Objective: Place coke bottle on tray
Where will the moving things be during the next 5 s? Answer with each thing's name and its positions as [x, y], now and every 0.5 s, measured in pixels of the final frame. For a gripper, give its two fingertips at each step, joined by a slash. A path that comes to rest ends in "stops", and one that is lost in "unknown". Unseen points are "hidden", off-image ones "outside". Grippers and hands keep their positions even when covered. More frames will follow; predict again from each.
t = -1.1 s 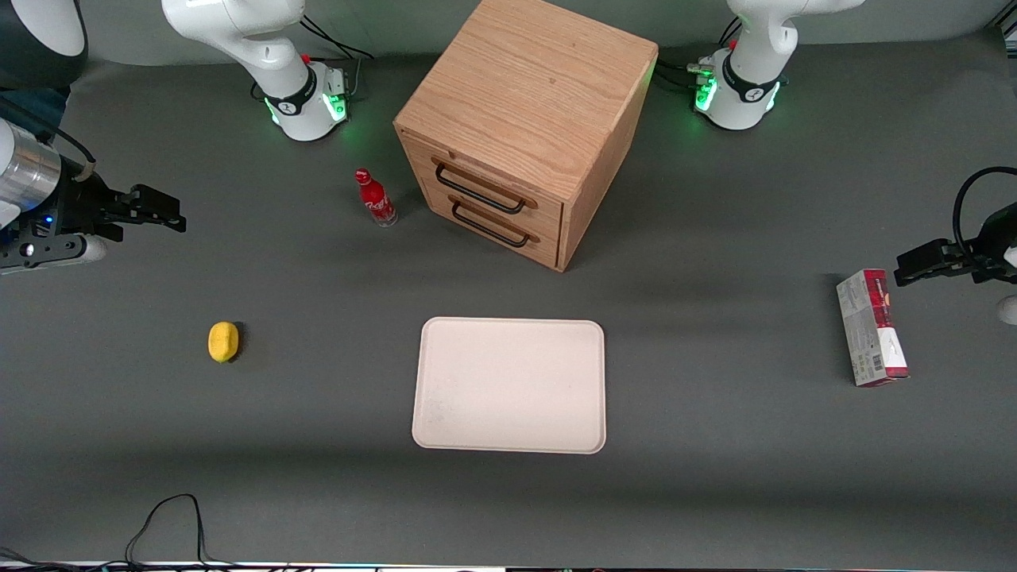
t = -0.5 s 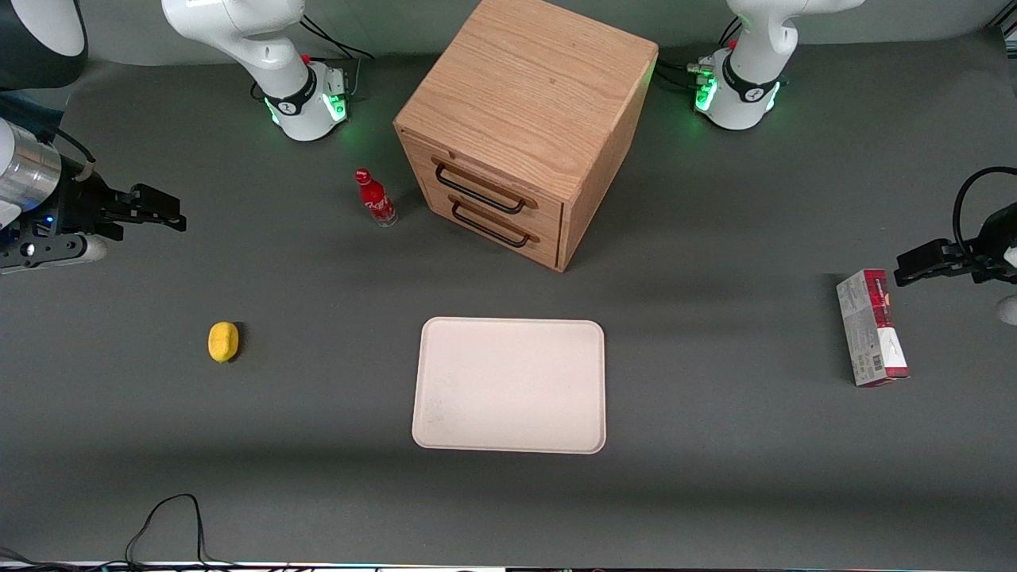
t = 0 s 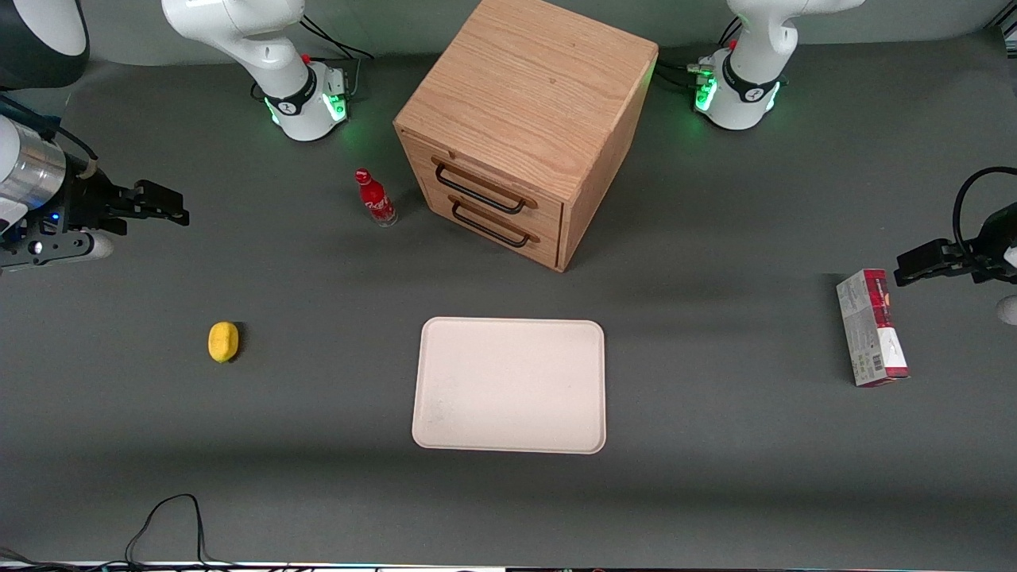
red coke bottle: [375, 199] [375, 199] [375, 199] [375, 199] [375, 199] [375, 199] [375, 199] [375, 199] [376, 200] [368, 208] [331, 235]
gripper: [128, 229]/[185, 220] [169, 218]/[227, 209] [267, 181]/[325, 173] [278, 169]/[334, 163] [302, 165]/[351, 158] [330, 174]/[374, 166] [341, 180]/[383, 173] [347, 184]/[383, 178] [359, 184]/[373, 182] [357, 190]/[370, 188] [308, 216]/[324, 215]

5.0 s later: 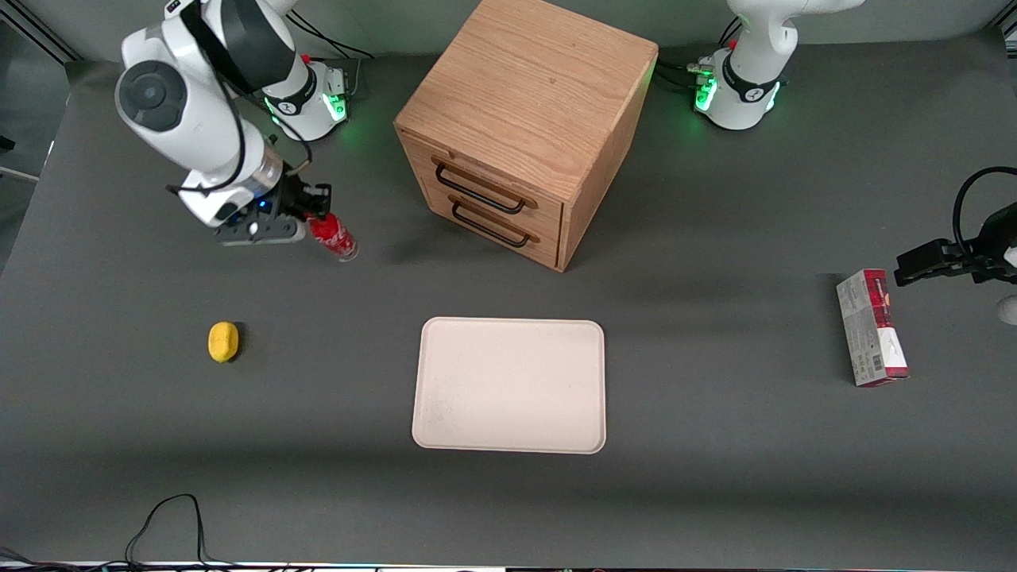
red coke bottle: [331, 235] [355, 288] [379, 330] [403, 372] [427, 415] stops
gripper: [308, 216]/[324, 215] [327, 282]/[345, 282] [370, 369]/[387, 370] [392, 400]/[408, 402] [404, 401]/[420, 404] [409, 400]/[424, 402] [395, 397]/[437, 404] [386, 393]/[435, 401] [274, 343]/[325, 343] [188, 238]/[239, 231] [160, 226]/[216, 220]

